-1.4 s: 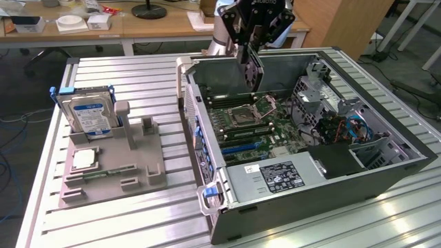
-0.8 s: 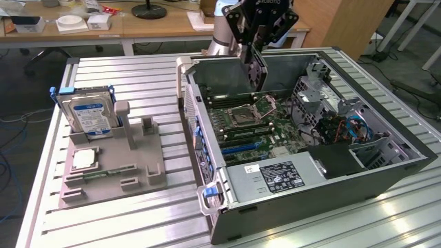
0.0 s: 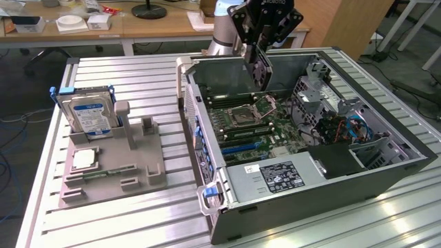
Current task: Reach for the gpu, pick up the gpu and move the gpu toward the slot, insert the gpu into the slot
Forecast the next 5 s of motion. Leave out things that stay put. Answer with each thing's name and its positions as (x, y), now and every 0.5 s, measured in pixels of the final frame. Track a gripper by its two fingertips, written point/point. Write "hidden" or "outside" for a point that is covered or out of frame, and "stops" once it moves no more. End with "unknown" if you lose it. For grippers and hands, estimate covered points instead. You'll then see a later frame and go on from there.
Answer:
green graphics card: (257, 63) (260, 63) (263, 63) (266, 62) (269, 62) (271, 61) (273, 61) (276, 61) stops
gripper: (257, 62)/(249, 63) (259, 62)/(252, 62) (262, 62)/(255, 62) (265, 62)/(258, 62) (268, 62)/(261, 62) (271, 61)/(264, 62) (274, 61)/(267, 61) (276, 61)/(269, 61) (279, 61)/(272, 61) stops

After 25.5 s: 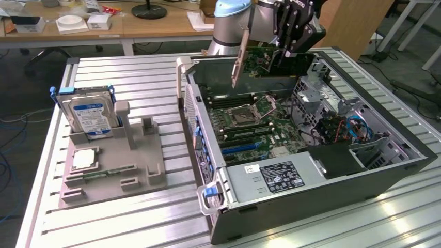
green graphics card: (272, 61) (275, 62) (277, 63) (277, 63) (277, 63) (277, 63) (277, 64) (276, 66) (276, 67) (275, 69) (274, 70)

